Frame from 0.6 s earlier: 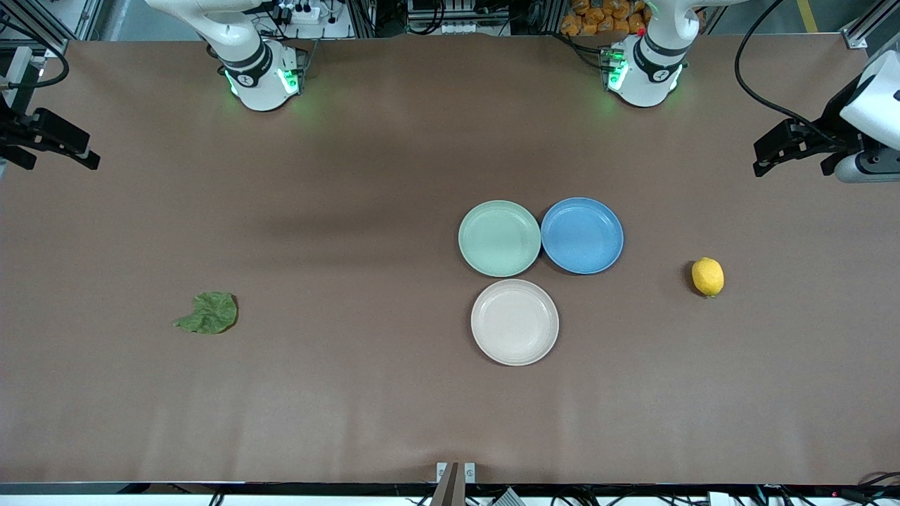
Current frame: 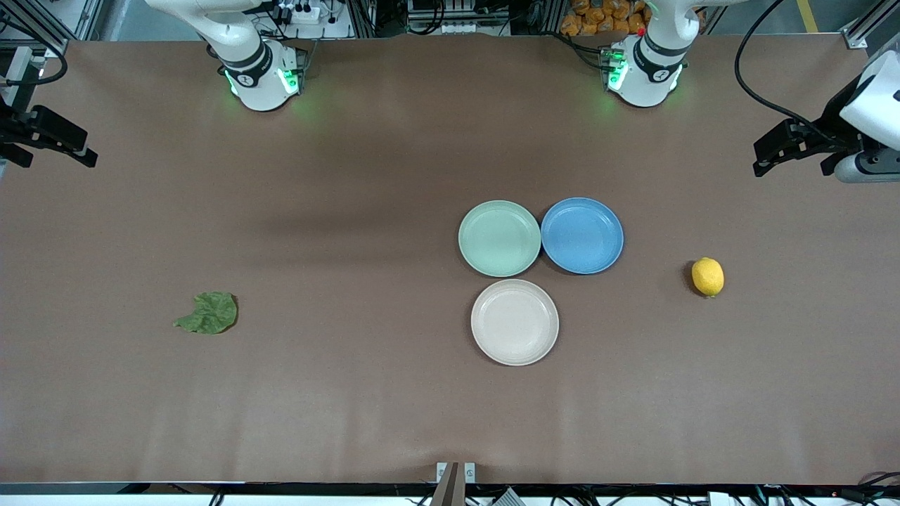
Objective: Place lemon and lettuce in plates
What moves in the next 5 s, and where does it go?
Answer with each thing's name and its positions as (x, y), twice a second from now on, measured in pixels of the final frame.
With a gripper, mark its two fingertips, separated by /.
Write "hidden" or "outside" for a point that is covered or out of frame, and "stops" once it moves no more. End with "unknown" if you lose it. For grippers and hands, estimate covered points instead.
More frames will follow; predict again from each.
yellow lemon: (707, 277) (707, 277) (707, 277) (707, 277) (707, 277) (707, 277) (707, 277) (707, 277) (707, 278) (700, 281) (665, 296)
green lettuce leaf: (210, 313) (210, 313) (210, 313) (210, 313) (210, 313) (210, 313) (209, 313) (205, 312) (201, 310) (218, 305) (318, 282)
robot's left gripper: (758, 172)/(819, 171) (748, 181)/(808, 179) (771, 191)/(829, 186) (754, 219)/(806, 214) (728, 247)/(773, 242) (704, 266)/(745, 262) (700, 278)/(739, 275) (695, 279)/(732, 275) (690, 278)/(724, 275) (692, 283)/(718, 280) (681, 308)/(707, 304)
robot's right gripper: (34, 162)/(93, 162) (34, 162)/(94, 161) (51, 179)/(107, 179) (127, 246)/(172, 248) (157, 285)/(197, 288) (174, 308)/(210, 313) (187, 316)/(217, 321) (200, 326)/(202, 326) (191, 328)/(192, 328) (200, 315)/(202, 315) (310, 292)/(311, 293)

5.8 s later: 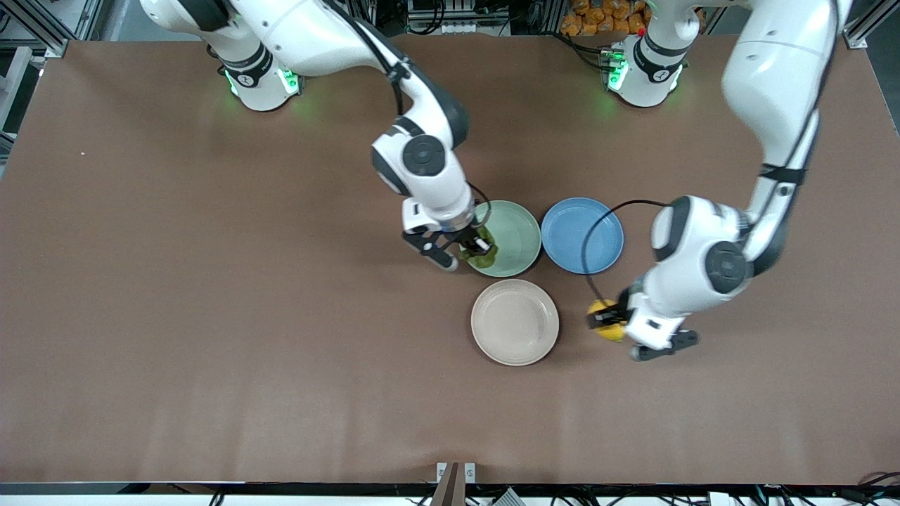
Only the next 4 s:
yellow lemon: (607, 320) (544, 315) (537, 313) (529, 311) stops
green lettuce leaf: (478, 246) (501, 247) stops
robot's left gripper: (590, 325)/(614, 317) (529, 318)/(553, 311) (510, 315)/(537, 309) (531, 335)/(566, 325) (608, 350)/(643, 333) (655, 318)/(695, 302) (695, 249)/(739, 237) (721, 227)/(770, 217) (750, 181)/(809, 177)
robot's right gripper: (473, 251)/(474, 252) (485, 240)/(498, 248) (450, 238)/(485, 255) (341, 238)/(385, 252) (222, 224)/(273, 234) (133, 218)/(188, 225) (74, 211)/(133, 215) (58, 195)/(119, 198) (52, 185)/(111, 184)

